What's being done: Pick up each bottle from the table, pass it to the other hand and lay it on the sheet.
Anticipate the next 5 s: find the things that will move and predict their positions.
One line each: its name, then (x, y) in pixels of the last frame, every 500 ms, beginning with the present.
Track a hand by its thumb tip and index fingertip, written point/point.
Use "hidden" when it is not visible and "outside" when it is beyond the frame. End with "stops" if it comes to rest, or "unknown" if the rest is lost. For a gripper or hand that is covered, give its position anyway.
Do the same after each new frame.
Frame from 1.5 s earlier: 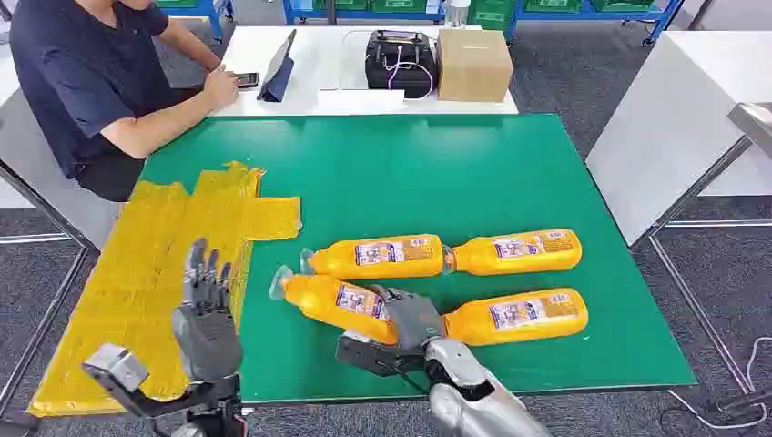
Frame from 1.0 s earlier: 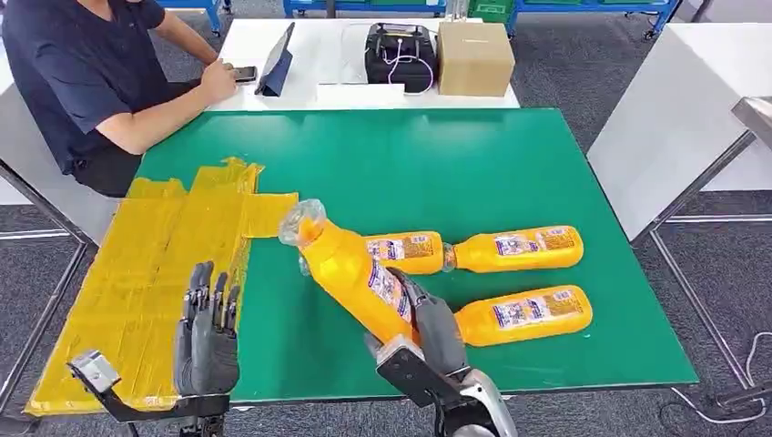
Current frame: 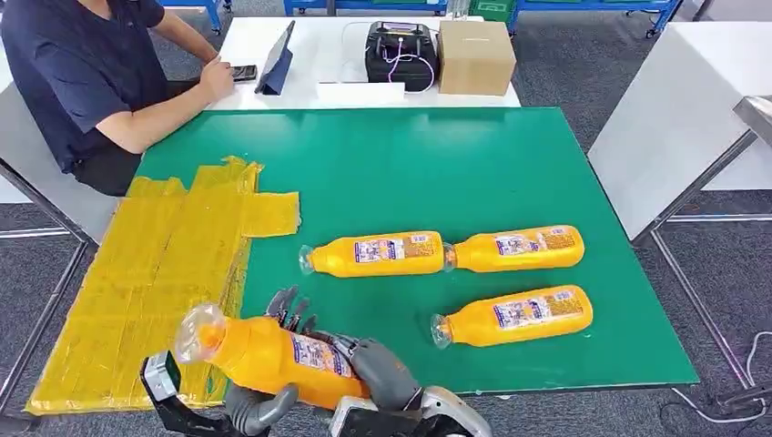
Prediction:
orange detergent bottle: (279, 360) (292, 361) (305, 362) (274, 344) (242, 325) (228, 306) (241, 286) (255, 266) (238, 258) (167, 199) (163, 82)
left robot hand: (293, 389)/(293, 289) (314, 388)/(305, 308) (334, 387)/(317, 327) (298, 367)/(294, 311) (263, 347)/(271, 295) (243, 333)/(254, 281) (248, 328)/(246, 271) (252, 324)/(239, 261) (225, 314)/(239, 245) (222, 314)/(237, 243) (216, 310)/(234, 239)
right robot hand: (328, 403)/(308, 333) (334, 410)/(319, 338) (339, 416)/(330, 343) (417, 405)/(407, 324) (495, 393)/(483, 305) (549, 389)/(539, 297) (566, 396)/(566, 306) (584, 403)/(592, 315) (569, 358)/(587, 284) (560, 336)/(580, 275) (547, 326)/(560, 269)
human hand: (221, 59)/(234, 71) (220, 58)/(233, 70) (218, 57)/(233, 69) (221, 58)/(236, 70) (224, 60)/(238, 72) (220, 80)/(234, 92) (205, 129)/(217, 142) (191, 177)/(201, 192) (210, 222)/(190, 248) (157, 179)/(143, 207) (182, 114)/(211, 129)

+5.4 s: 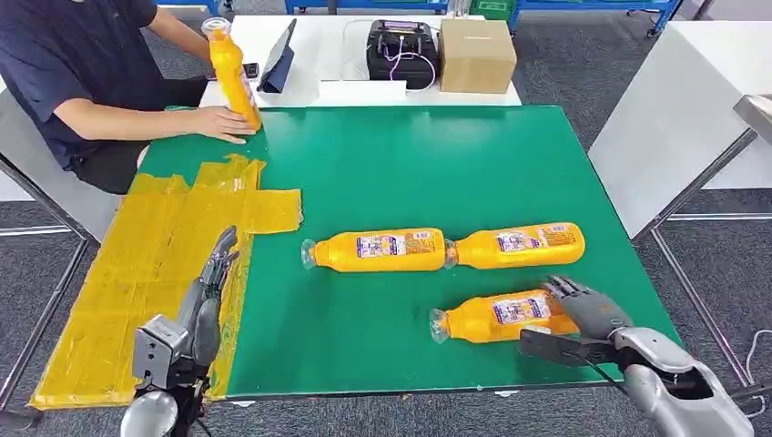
orange detergent bottle: (513, 315) (515, 321) (505, 315) (479, 291) (444, 275) (363, 299) (310, 317) (296, 330) (285, 314) (270, 295) (239, 289)
left robot hand: (214, 301)/(233, 227) (217, 294)/(234, 224) (220, 298)/(232, 228) (223, 320)/(225, 242) (237, 342)/(232, 256) (273, 357)/(268, 276) (293, 352)/(274, 256) (312, 354)/(300, 270) (305, 339)/(294, 266) (290, 323)/(280, 256) (274, 318)/(273, 259)
right robot hand: (540, 336)/(544, 284) (543, 342)/(548, 293) (531, 344)/(539, 294) (496, 341)/(512, 285) (458, 342)/(480, 279) (402, 361)/(410, 291) (357, 379)/(360, 307) (335, 399)/(340, 327) (362, 376)/(374, 298) (400, 341)/(417, 260) (436, 303)/(454, 234)
human hand: (236, 113)/(255, 130) (225, 80)/(239, 94) (218, 60)/(230, 73) stops

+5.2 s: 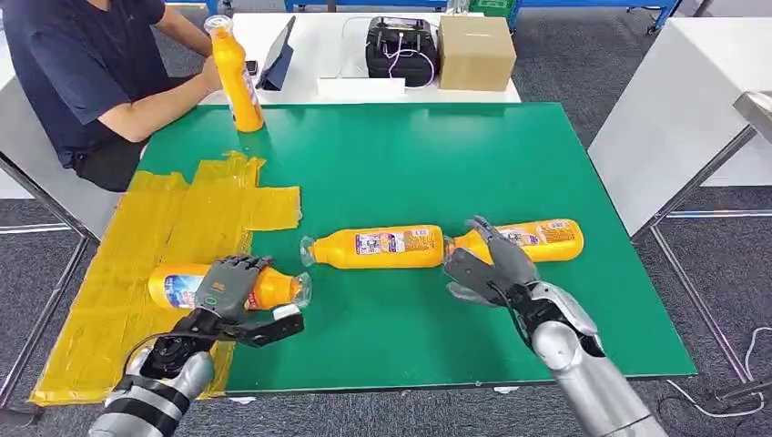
orange detergent bottle: (227, 287) (233, 282) (240, 277) (244, 274) (244, 274) (209, 230) (131, 129) (192, 87) (197, 81) stops
orange detergent bottle: (376, 247) (376, 247) (376, 247) (378, 247) (381, 247) (381, 249) (379, 251) (379, 255) (387, 198) (344, 176) (269, 239)
orange detergent bottle: (515, 243) (515, 243) (515, 243) (517, 243) (521, 243) (522, 244) (520, 244) (523, 246) (540, 245) stops
left robot hand: (268, 316)/(270, 260) (270, 309)/(269, 241) (271, 302)/(267, 222) (275, 301)/(268, 214) (280, 308)/(270, 220) (282, 307)/(272, 219) (283, 301)/(275, 210) (293, 292)/(285, 200) (241, 279)/(206, 200) (227, 304)/(226, 223) (269, 333)/(259, 241)
right robot hand: (450, 287)/(468, 223) (439, 286)/(451, 223) (428, 285)/(434, 222) (424, 282)/(428, 222) (431, 278)/(439, 222) (419, 277)/(424, 224) (407, 280)/(410, 233) (408, 284)/(411, 243) (408, 260)/(429, 217) (376, 257)/(397, 192) (333, 303)/(332, 232)
human hand: (214, 58)/(227, 71) (214, 57)/(227, 71) (214, 57)/(227, 70) (208, 92)/(214, 106) (193, 181)/(181, 197) (190, 216)/(179, 238) (136, 163)/(151, 185) (191, 115)/(204, 135) (197, 110)/(212, 130) (172, 31)/(182, 45) (204, 85)/(217, 95)

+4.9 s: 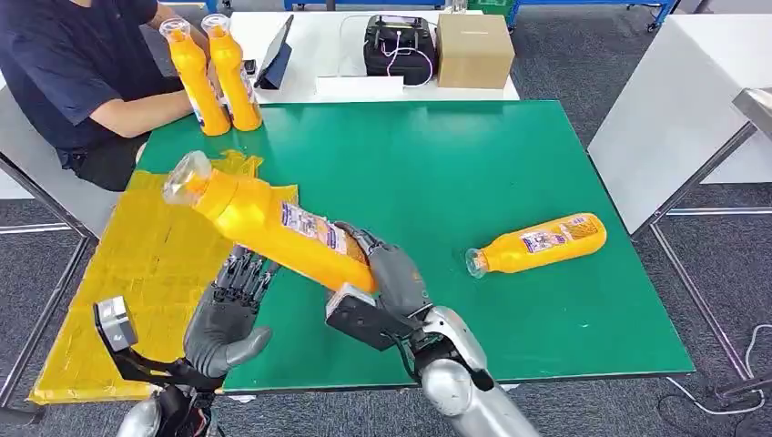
orange detergent bottle: (276, 228) (241, 284) (218, 309) (224, 324) (223, 336) (222, 348) (232, 337) (222, 302) (215, 298) (208, 295) (213, 287)
left robot hand: (268, 331)/(258, 241) (271, 344)/(261, 240) (268, 342)/(256, 241) (269, 350)/(245, 292) (267, 363)/(241, 301) (265, 377)/(236, 310) (281, 352)/(251, 297) (239, 334)/(234, 270) (233, 327)/(233, 265) (227, 319)/(232, 261) (223, 313)/(232, 249)
right robot hand: (339, 293)/(339, 223) (310, 343)/(304, 268) (297, 368)/(281, 290) (296, 378)/(280, 304) (305, 384)/(301, 301) (315, 391)/(322, 297) (339, 367)/(335, 281) (375, 366)/(375, 269) (397, 359)/(396, 261) (419, 352)/(417, 253) (425, 348)/(423, 249)
human hand: (204, 87)/(217, 97) (203, 80)/(217, 91) (203, 76)/(217, 86) (203, 76)/(217, 86) (198, 67)/(212, 77) (193, 58)/(207, 68) (200, 70)/(215, 80) stops

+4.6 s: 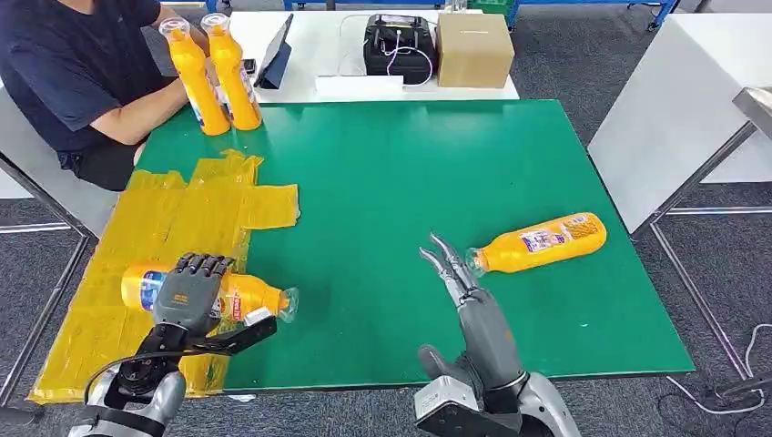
orange detergent bottle: (206, 295) (215, 285) (220, 278) (221, 278) (210, 259) (182, 197) (142, 114) (138, 94) (157, 85) stops
left robot hand: (226, 317)/(232, 260) (223, 312)/(232, 247) (238, 299)/(226, 226) (236, 304)/(206, 225) (206, 312)/(197, 232) (186, 307)/(198, 227) (185, 303)/(200, 222) (188, 304)/(203, 226) (187, 305)/(204, 228) (184, 311)/(203, 233) (181, 316)/(202, 236)
right robot hand: (423, 350)/(421, 251) (425, 347)/(423, 249) (429, 346)/(445, 249) (480, 346)/(512, 259) (538, 326)/(570, 254) (569, 298)/(600, 235) (572, 279)/(602, 222) (559, 278)/(585, 227) (557, 277)/(584, 226) (570, 278)/(601, 229) (576, 278)/(610, 230)
human hand: (200, 70)/(215, 80) (200, 70)/(215, 80) (194, 64)/(207, 74) (186, 120)/(192, 135) (176, 187)/(166, 212) (150, 185)/(140, 217) (124, 135)/(136, 159) (141, 127)/(156, 145) (160, 114)/(174, 131) (168, 83)/(182, 94) (175, 72)/(190, 79)

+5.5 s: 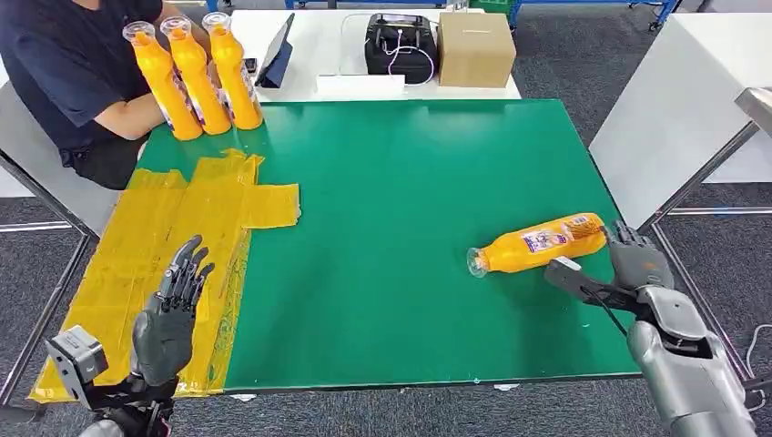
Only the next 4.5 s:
orange detergent bottle: (539, 244) (539, 244) (539, 244) (539, 244) (539, 244) (537, 244) (537, 252) (538, 264) (526, 266) (505, 268)
left robot hand: (180, 319)/(199, 237) (175, 315)/(194, 228) (176, 307)/(195, 222) (176, 304)/(195, 221) (176, 303)/(195, 220) (179, 296)/(197, 215) (182, 288)/(200, 209) (187, 281)/(205, 202) (194, 279)/(212, 200) (212, 271)/(233, 192)
right robot hand: (572, 275)/(604, 228) (575, 264)/(604, 215) (561, 258)/(584, 209) (539, 262)/(551, 216) (532, 263)/(545, 217) (519, 267)/(526, 221) (510, 273)/(512, 233) (506, 280)/(509, 243) (493, 282)/(497, 245) (473, 283)/(477, 246)

